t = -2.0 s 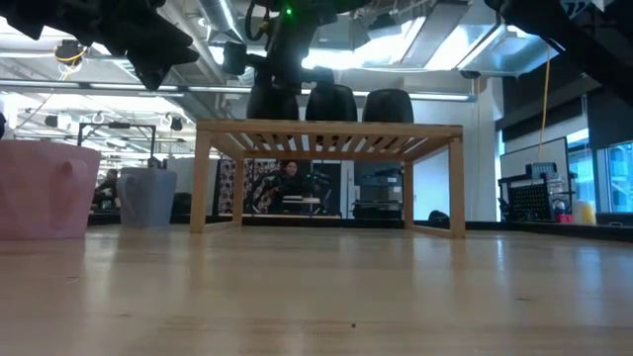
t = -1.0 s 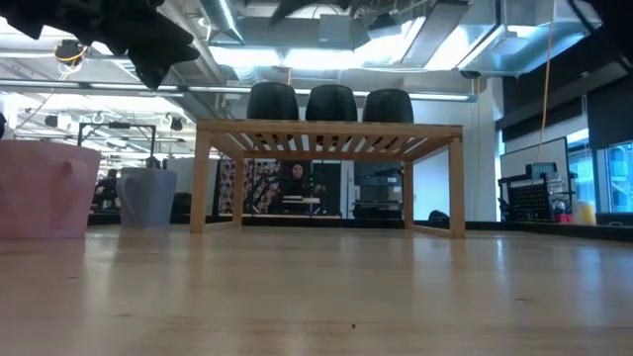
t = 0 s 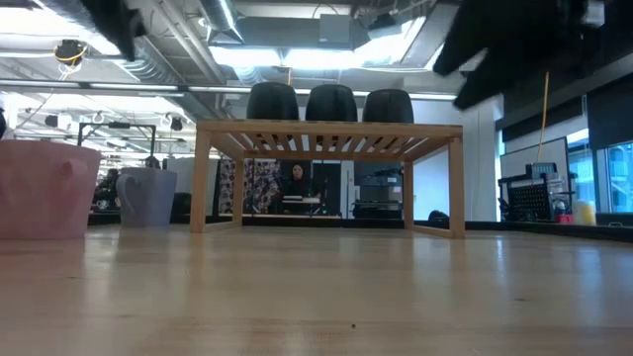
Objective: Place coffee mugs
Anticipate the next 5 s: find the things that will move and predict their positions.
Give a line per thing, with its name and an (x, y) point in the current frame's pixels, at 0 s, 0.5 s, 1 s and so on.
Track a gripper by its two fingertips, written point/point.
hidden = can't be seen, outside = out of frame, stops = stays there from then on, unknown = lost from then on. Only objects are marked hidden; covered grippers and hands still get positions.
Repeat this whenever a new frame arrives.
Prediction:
pink faceted mug: (46, 189) (46, 189) (46, 189) (51, 183) (76, 153) (143, 83) (201, 53) (224, 55) (223, 56) (272, 56) (355, 53)
robot's left gripper: (134, 62)/(129, 53) (97, 123)/(88, 115) (88, 162)/(71, 157) (91, 174)/(82, 171) (88, 168)/(86, 168) (160, 66)/(159, 65) (207, 56)/(206, 55) (218, 63)/(218, 62) (218, 63)/(218, 62) (220, 39)/(218, 25) (205, 2)/outside
robot's right gripper: (432, 77)/(452, 105) (407, 101)/(426, 127) (398, 113)/(419, 133) (396, 112)/(417, 131) (397, 112)/(416, 131) outside/(333, 25) (273, 7)/(282, 30) outside/(268, 26) (264, 41)/(265, 43) (297, 36)/(298, 38) (401, 30)/(402, 31)

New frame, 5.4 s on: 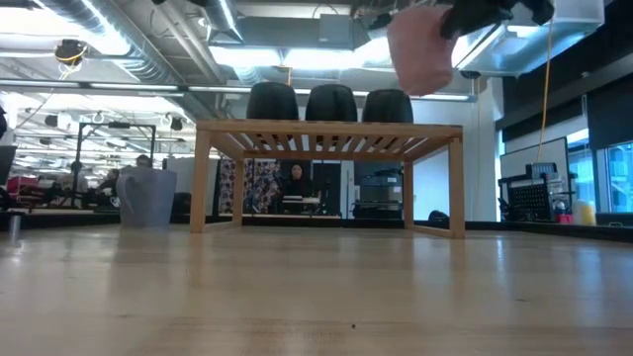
pink faceted mug: (422, 50) (410, 61) (403, 86) (402, 94) stops
robot's left gripper: (207, 4)/outside outside outside outside outside outside outside outside outside outside outside
robot's right gripper: (438, 34)/(440, 35) (426, 46)/(428, 47) (412, 77)/(414, 78) (411, 91)/(414, 92) (404, 91)/(423, 95) (401, 50)/(422, 56) outside outside/(396, 27) outside/(396, 31) outside/(396, 31) (388, 11)/(398, 36)

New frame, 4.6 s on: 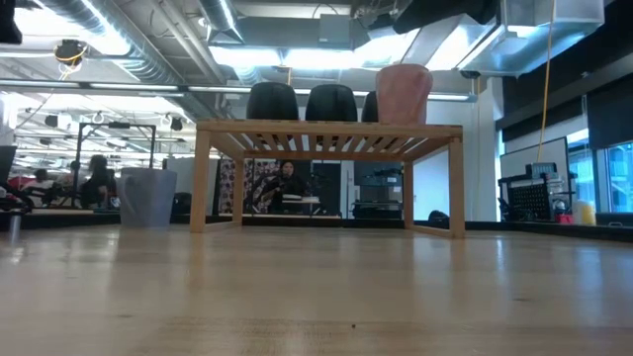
green faceted mug: hidden hidden hidden hidden hidden (218, 10) (224, 20) (265, 30) (338, 26) (337, 65) (333, 87)
robot's left gripper: outside outside outside (108, 55)/(105, 52) (215, 12)/(214, 9) (225, 18)/(224, 16) (226, 29)/(225, 27) (181, 4)/outside outside outside outside
robot's right gripper: (387, 0)/(396, 31) (388, 11)/(398, 36) (388, 12)/(399, 37) outside/(371, 3) outside outside outside outside outside (346, 41)/(349, 42) (342, 68)/(345, 68)

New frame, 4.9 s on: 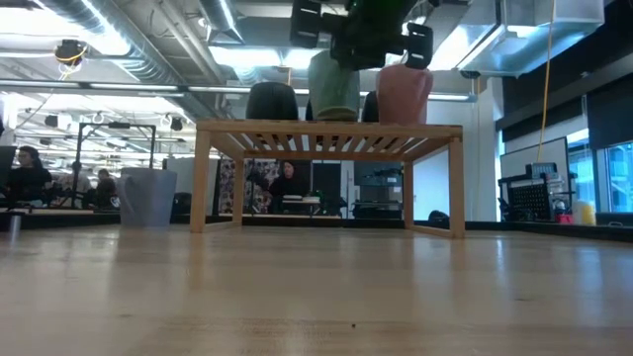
blue-gray faceted mug: (146, 197) (146, 197) (146, 197) (146, 197) (146, 197) (146, 197) (145, 197) (136, 186) (124, 134) (134, 148) (152, 181)
robot's left gripper: outside outside outside outside (172, 81)/(170, 76) (164, 145)/(169, 143) (155, 174)/(160, 174) (146, 184)/(146, 184) (140, 106)/(140, 105) (154, 113)/(155, 112) (165, 163)/(166, 161)
robot's right gripper: (343, 65)/(346, 65) (330, 76)/(340, 79) (323, 79)/(345, 83) (321, 14)/(347, 31) outside/(370, 6) (416, 20)/(418, 36) (420, 22)/(419, 37) (419, 22)/(418, 37) (404, 22)/(405, 39) (398, 48)/(399, 63) (402, 56)/(402, 70)

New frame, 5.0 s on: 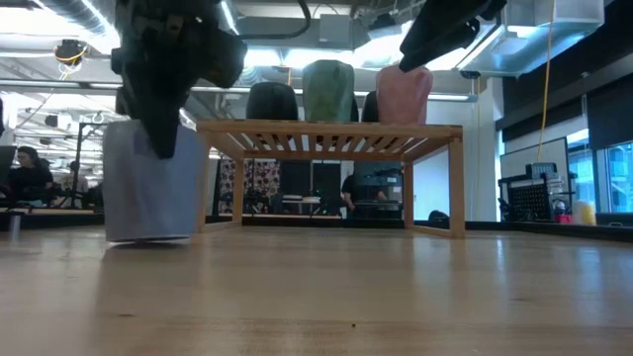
blue-gray faceted mug: (152, 181) (158, 188) (158, 188) (158, 188) (158, 188) (161, 187) (163, 186) (178, 170) (212, 131) (245, 91) (265, 90)
robot's left gripper: (165, 163)/(166, 161) (169, 119)/(170, 108) (122, 58)/(113, 48) (116, 126)/(108, 120) (130, 139)/(124, 134) (134, 136)/(129, 132) (137, 134)/(132, 129) (129, 120)/(123, 115) (124, 64)/(117, 56) stops
robot's right gripper: (402, 56)/(402, 70) (396, 30)/(399, 53) outside (163, 3)/(218, 43) (133, 90)/(192, 114) (129, 152)/(186, 169) (158, 170)/(171, 173) (179, 123)/(184, 124) (229, 11)/(233, 12) (250, 52)/(253, 53) (263, 78)/(266, 78)

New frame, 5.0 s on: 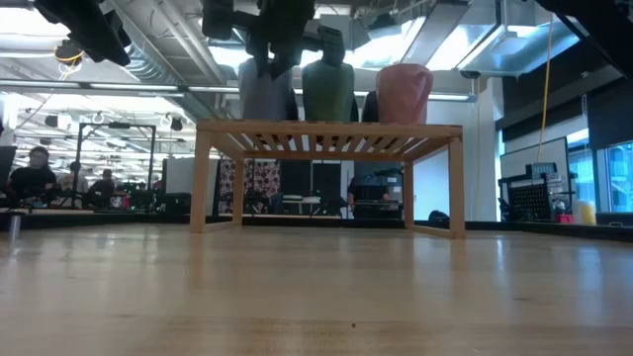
robot's left gripper: (127, 63)/(120, 54) (128, 63)/(122, 54) (128, 63)/(121, 54) (136, 18)/(126, 6) outside outside outside (161, 10)/(159, 8) (153, 43)/(152, 41) (156, 55)/(154, 54) (156, 55)/(154, 54)
robot's right gripper: (263, 78)/(266, 78) (257, 79)/(273, 82) (252, 45)/(278, 55) outside outside outside outside (516, 40)/(515, 41) (519, 72)/(518, 73) stops

